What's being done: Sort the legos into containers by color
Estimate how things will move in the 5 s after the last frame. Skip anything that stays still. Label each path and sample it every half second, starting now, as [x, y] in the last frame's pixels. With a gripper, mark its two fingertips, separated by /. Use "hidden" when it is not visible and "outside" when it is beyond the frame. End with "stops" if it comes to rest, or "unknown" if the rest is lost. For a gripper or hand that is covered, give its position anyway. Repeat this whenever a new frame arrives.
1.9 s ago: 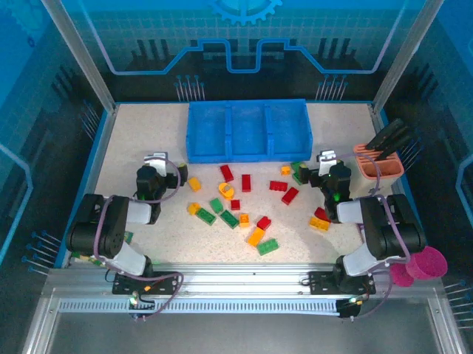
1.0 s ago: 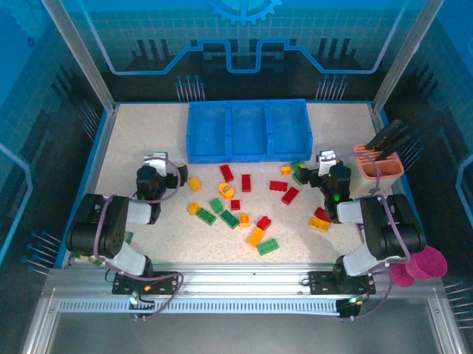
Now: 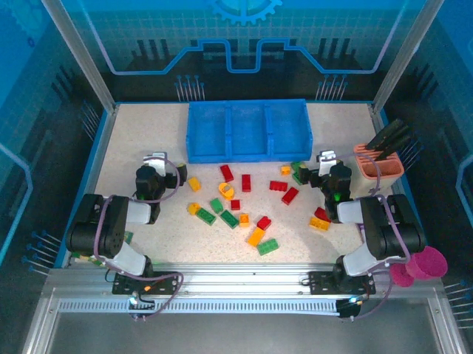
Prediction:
dark green lego brick: [299, 178] [299, 178] [299, 178] [299, 178] [299, 178] [299, 178] hidden hidden [286, 142] hidden hidden
robot's left gripper: [157, 164]/[181, 165] [155, 142]/[183, 141] [162, 114]/[193, 120] [169, 123]/[198, 131] [169, 123]/[198, 133] [169, 123]/[198, 133] [169, 126]/[198, 136] [169, 126]/[197, 136] [169, 126]/[198, 136] [171, 130]/[199, 140] [173, 131]/[200, 141]
robot's right gripper: [304, 165]/[328, 161] [305, 148]/[331, 144] [289, 174]/[310, 172] [292, 178]/[310, 175] [292, 179]/[306, 176] [294, 181]/[301, 179] [295, 155]/[302, 153] [282, 131]/[289, 130] [282, 136]/[295, 133] [276, 172]/[291, 166] [265, 185]/[276, 174]

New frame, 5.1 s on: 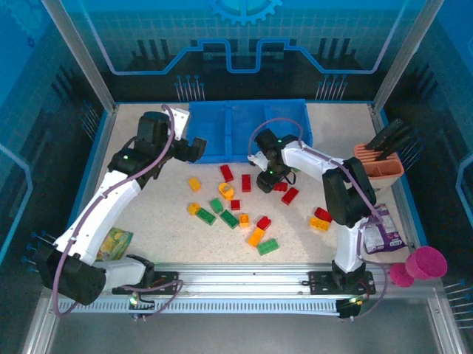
red lego brick: [278, 186] [279, 187] [277, 182] [267, 163] [257, 144] [249, 131] [243, 128] stops
robot's left gripper: [172, 131]/[200, 141] [172, 131]/[200, 142] [161, 135]/[190, 141] [155, 159]/[184, 158] [160, 173]/[187, 171] [169, 180]/[192, 174] [179, 185]/[197, 178] [185, 185]/[201, 178] [189, 183]/[196, 180] [194, 153]/[202, 151] [201, 134]/[208, 133]
robot's right gripper: [266, 188]/[276, 178] [272, 190]/[278, 183] [268, 176]/[271, 172] [222, 115]/[226, 112] [233, 125]/[237, 122] [242, 126]/[248, 123] [239, 128]/[251, 122] [240, 128]/[251, 123] [244, 132]/[255, 127] [262, 146]/[275, 141] [281, 174]/[295, 172]

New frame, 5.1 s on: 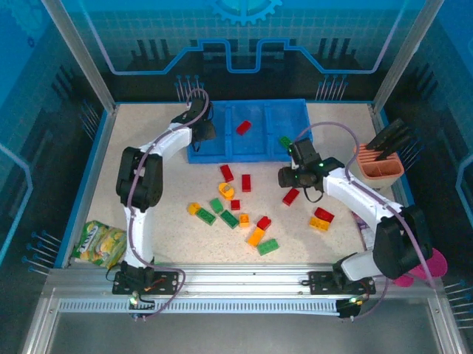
red lego brick: [290, 196] [290, 196] [291, 197] [293, 198] [294, 198] hidden [247, 137] [246, 141] [242, 146] stops
robot's left gripper: [201, 133]/[208, 132] [198, 128]/[213, 125] [196, 115]/[214, 113] [183, 101]/[205, 99] [151, 147]/[181, 149] [161, 153]/[188, 158] [162, 155]/[189, 160] [162, 155]/[189, 160] [157, 153]/[185, 158] stops
robot's right gripper: [284, 179]/[298, 178] [285, 189]/[300, 192] [286, 191]/[300, 196] [291, 195]/[298, 197] [271, 175]/[279, 174] [242, 124]/[248, 121] [240, 134]/[246, 132] [241, 140]/[248, 137] [241, 141]/[250, 137] [240, 153]/[253, 149] [240, 182]/[253, 180]

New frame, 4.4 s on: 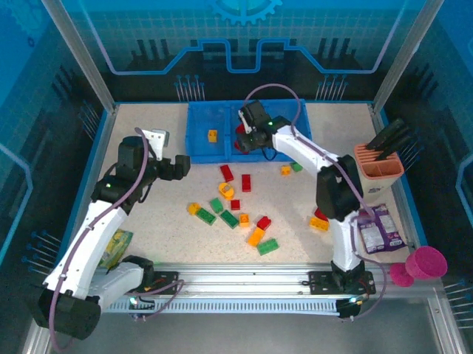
red lego brick: [246, 183] [247, 182] [248, 181] [248, 181] hidden [249, 128] [252, 136] stops
robot's left gripper: [157, 154]/[185, 158] [157, 154]/[185, 158] [157, 155]/[185, 159] [157, 155]/[185, 159] [159, 158]/[186, 161] [165, 166]/[191, 167] [185, 178]/[210, 179] [199, 188]/[224, 191] [202, 187]/[227, 190] [206, 189]/[229, 191] [211, 190]/[225, 191]
robot's right gripper: [243, 145]/[255, 140] [242, 181]/[255, 179] [238, 183]/[250, 181] [243, 180]/[250, 178] [244, 126]/[250, 124] [243, 124]/[251, 122] [240, 126]/[251, 122] [243, 118]/[258, 112] [250, 135]/[264, 129] [254, 141]/[269, 135] [256, 142]/[270, 135]

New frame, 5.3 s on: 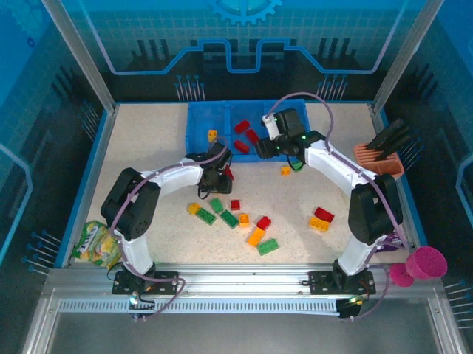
robot's left gripper: [213, 188]/[226, 189] [207, 139]/[220, 139] [205, 125]/[217, 124] [202, 127]/[220, 125] [204, 118]/[221, 116] [204, 113]/[218, 111] [194, 97]/[210, 96] [186, 112]/[202, 111] [172, 137]/[192, 138] [174, 141]/[193, 142] [175, 142]/[194, 144]
robot's right gripper: [260, 148]/[274, 142] [274, 162]/[290, 156] [296, 194]/[314, 192] [311, 209]/[331, 214] [315, 209]/[334, 219] [317, 210]/[336, 222] [313, 207]/[330, 219] [314, 204]/[325, 210] [269, 131]/[282, 127] [243, 119]/[253, 112] [246, 121]/[257, 114]

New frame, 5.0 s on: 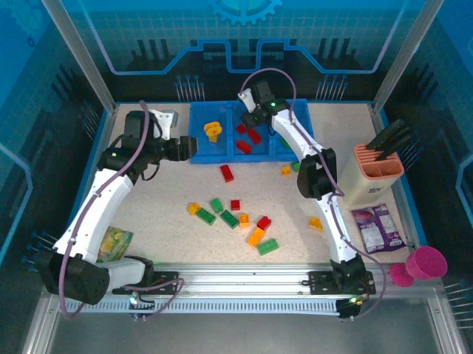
long yellow lego brick: [319, 223] [319, 223] [319, 223] [319, 223] [319, 223] hidden hidden hidden [217, 118] [212, 119] [217, 147]
robot's left gripper: [175, 142]/[194, 144] [175, 142]/[196, 144] [177, 145]/[197, 146] [179, 148]/[199, 150] [180, 149]/[200, 150] [180, 149]/[200, 151] [180, 149]/[200, 151] [175, 150]/[196, 151] [173, 149]/[195, 150] stops
robot's right gripper: [247, 121]/[257, 114] [244, 114]/[259, 102] [281, 168]/[302, 159] [307, 219]/[333, 230] [306, 215]/[328, 228] [309, 221]/[325, 229] [292, 175]/[307, 176] [235, 120]/[247, 112] [211, 123]/[220, 114] [206, 126]/[215, 116] [203, 127]/[215, 112]

